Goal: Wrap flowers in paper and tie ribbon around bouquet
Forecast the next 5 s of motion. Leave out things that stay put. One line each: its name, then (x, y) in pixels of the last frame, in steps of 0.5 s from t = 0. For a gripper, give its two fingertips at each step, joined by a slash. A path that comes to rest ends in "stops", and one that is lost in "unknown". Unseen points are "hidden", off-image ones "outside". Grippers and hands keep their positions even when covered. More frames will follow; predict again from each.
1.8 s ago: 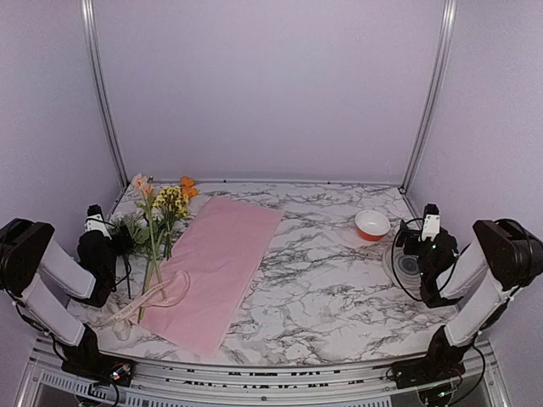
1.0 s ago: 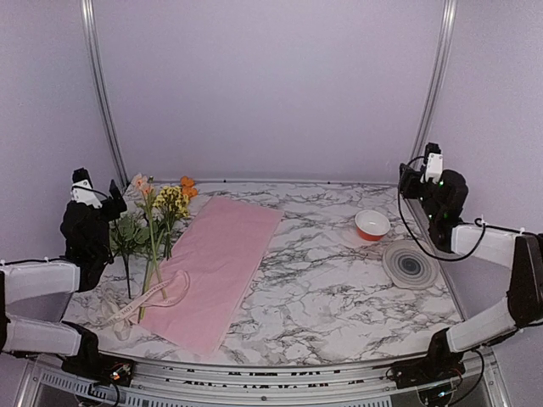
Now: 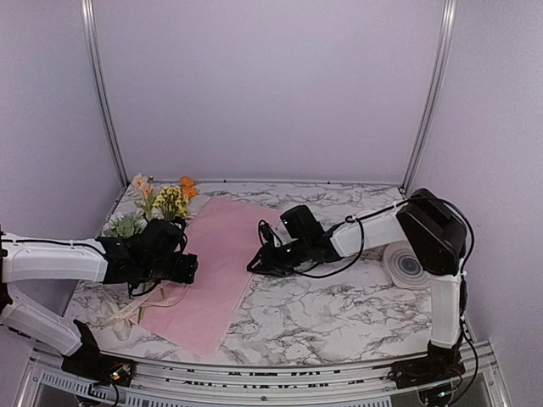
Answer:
pink wrapping paper: (213, 271) (213, 271) (212, 271) (221, 265) (232, 258) (243, 257) (249, 263) (259, 273) (274, 255) (268, 247) (263, 269)
robot's left gripper: (170, 260)/(197, 266) (174, 283)/(199, 291) (176, 285)/(201, 291) (179, 284)/(202, 291) (197, 254)/(226, 272) (197, 236)/(231, 252) (204, 245)/(204, 245) (218, 238)/(218, 238) (255, 209)/(255, 209) (189, 228)/(189, 228) (177, 253)/(177, 253)
robot's right gripper: (248, 269)/(254, 271) (247, 272)/(254, 275) (238, 268)/(246, 273) (234, 262)/(234, 262) (234, 230)/(234, 230) (234, 205)/(234, 205) (237, 207)/(237, 207) (303, 194)/(312, 196) (370, 188)/(382, 189) (334, 224)/(346, 222) (308, 242)/(320, 243)

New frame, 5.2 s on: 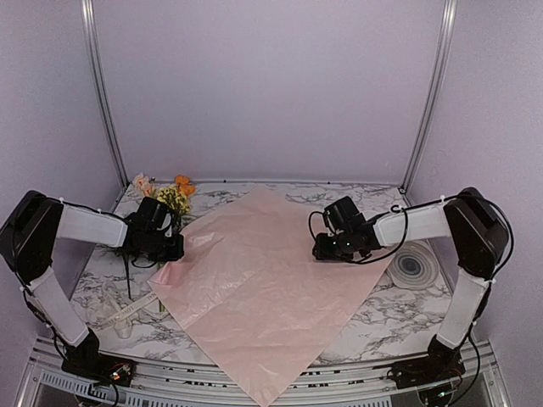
peach flower stem: (150, 236) (150, 236) (150, 236) (150, 236) (149, 232) (140, 199) (130, 132) (221, 138) (263, 150) (277, 171) (285, 196)
robot's left gripper: (182, 254)/(182, 254) (173, 247)/(188, 246) (166, 243)/(185, 241) (147, 241)/(162, 238) (151, 250)/(152, 250) (131, 207)/(131, 207) (105, 154)/(105, 154) (207, 162)/(207, 162) (265, 197)/(265, 197) (269, 206)/(275, 208) (175, 217)/(201, 211)
robot's right gripper: (314, 252)/(326, 253) (328, 255)/(342, 256) (341, 245)/(355, 243) (331, 244)/(344, 241) (320, 243)/(333, 240) (312, 231)/(325, 229) (300, 206)/(312, 200) (276, 184)/(284, 176) (256, 171)/(256, 163) (252, 176)/(252, 176) (275, 218)/(276, 218)

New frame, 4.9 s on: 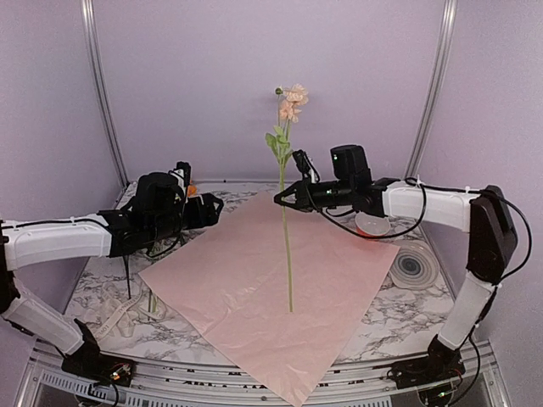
peach flower stem: (285, 188) (286, 218) (286, 243) stops
white leafy flower bunch: (125, 245) (125, 245) (124, 245) (116, 242) (91, 167) (195, 153) (229, 161) (265, 204) (261, 232) stops
pale pink rose stem: (154, 253) (154, 253) (154, 253) (154, 253) (154, 253) (154, 253) (154, 253) (154, 253) (153, 253) (147, 250) (127, 230)
robot's left gripper: (198, 209)/(223, 204) (144, 234)/(171, 225) (117, 256)/(139, 243) (122, 266)/(122, 266) (96, 191)/(96, 191) (204, 177)/(204, 177) (225, 183)/(228, 181) (174, 225)/(201, 216) (145, 246)/(161, 239) (145, 249)/(155, 245) (131, 231)/(131, 231)
robot's right gripper: (275, 201)/(275, 201) (281, 242)/(283, 242) (283, 231)/(290, 231) (286, 224)/(293, 224) (272, 208)/(279, 205) (213, 218)/(221, 205) (219, 218)/(219, 218) (266, 248)/(267, 249) (269, 259)/(276, 261) (270, 235)/(278, 236) (271, 237)/(280, 237)

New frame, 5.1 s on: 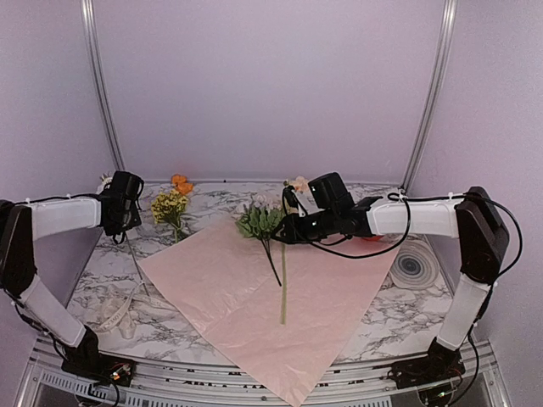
pale pink rose stem: (124, 227) (101, 149) (165, 115) (200, 134) (216, 168) (244, 225) (246, 244) (247, 248) stops
orange flower stem: (177, 238) (177, 238) (177, 238) (177, 238) (177, 238) (177, 238) (177, 238) (172, 238) (160, 238) (137, 196) (139, 169)
yellow flower bunch: (172, 217) (172, 217) (172, 217) (172, 217) (172, 217) (172, 217) (172, 217) (167, 216) (156, 214) (127, 187) (141, 213)
robot's left gripper: (123, 221)/(123, 221) (105, 149)/(105, 149) (171, 130)/(171, 130) (214, 139)/(214, 139) (193, 175)/(216, 164) (142, 220)/(171, 208) (145, 234)/(164, 228) (171, 234)/(179, 232) (171, 236)/(171, 236) (109, 176)/(110, 176) (115, 171)/(116, 172)
robot's right gripper: (271, 237)/(280, 237) (271, 223)/(279, 221) (242, 210)/(249, 200) (216, 205)/(223, 194) (235, 211)/(235, 211) (259, 264)/(260, 264) (260, 268)/(269, 266) (261, 250)/(270, 247) stops

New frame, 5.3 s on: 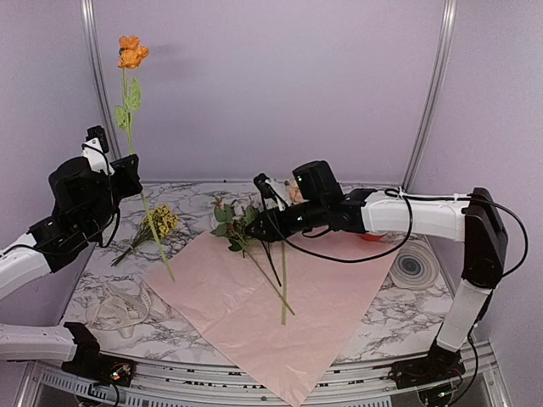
orange flower stem: (140, 151) (185, 156) (239, 169) (281, 201) (285, 228) (288, 241) stops
yellow flower bunch: (150, 231) (150, 231) (150, 231) (150, 231) (150, 231) (152, 229) (151, 229) (176, 169) (212, 169) (247, 206) (253, 227)
robot's left gripper: (137, 159)/(138, 159) (187, 159)/(187, 159) (192, 181)/(206, 168) (157, 217)/(190, 210) (127, 238)/(156, 230) (129, 238)/(156, 239) (151, 240)/(152, 240) (178, 175)/(179, 175) (227, 188)/(227, 188) (196, 221)/(223, 205) (166, 266)/(195, 252)
robot's right gripper: (244, 233)/(253, 229) (194, 222)/(204, 210) (221, 221)/(222, 221) (281, 260)/(282, 260) (282, 270)/(293, 271) (286, 258)/(298, 258) (286, 255)/(298, 254) (263, 241)/(274, 236) (224, 234)/(230, 229) (259, 245)/(260, 244) (280, 279)/(281, 279)

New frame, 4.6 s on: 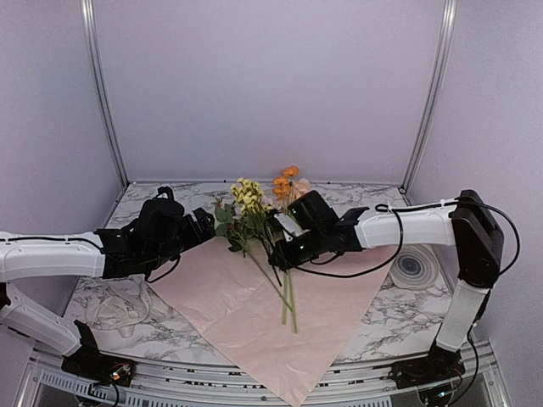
pink wrapping paper: (271, 287) (271, 287) (271, 287) (269, 286) (265, 282) (260, 278) (260, 278) (260, 278) (260, 276) (260, 272) (259, 269)
peach flower stem: (286, 243) (286, 243) (286, 243) (284, 241) (280, 237) (274, 233) (274, 233) (274, 233) (274, 233) (274, 235) (275, 238)
white leafy flower bunch: (263, 232) (263, 232) (263, 232) (260, 230) (255, 226) stops
pale pink rose stem: (247, 248) (247, 248) (247, 248) (244, 246) (239, 242) stops
orange flower stem: (288, 241) (288, 241) (288, 241) (285, 239) (279, 235) (274, 231) (274, 231) (274, 231) (274, 231) (275, 234) (276, 236)
yellow flower bunch: (256, 217) (252, 231) (236, 257) (236, 253) (231, 248) (225, 243) stops
cream printed ribbon: (127, 309) (127, 309) (127, 309) (126, 309) (123, 308) (114, 304) stops
robot's left gripper: (184, 233)/(213, 218) (162, 275)/(192, 261) (155, 286)/(184, 273) (149, 290)/(177, 280) (162, 273)/(163, 272) (144, 261)/(172, 254) (160, 242)/(194, 242) (167, 249)/(201, 258) (224, 303)/(239, 341) (233, 318)/(235, 346) (240, 333)/(240, 333)
robot's right gripper: (270, 262)/(271, 262) (274, 276)/(275, 276) (261, 277)/(277, 269) (317, 262)/(333, 260) (304, 256)/(318, 255) (294, 254)/(310, 247) (276, 361)/(289, 326) (286, 352)/(290, 342) (285, 338)/(285, 338) (282, 348)/(282, 348) (280, 310)/(287, 304)

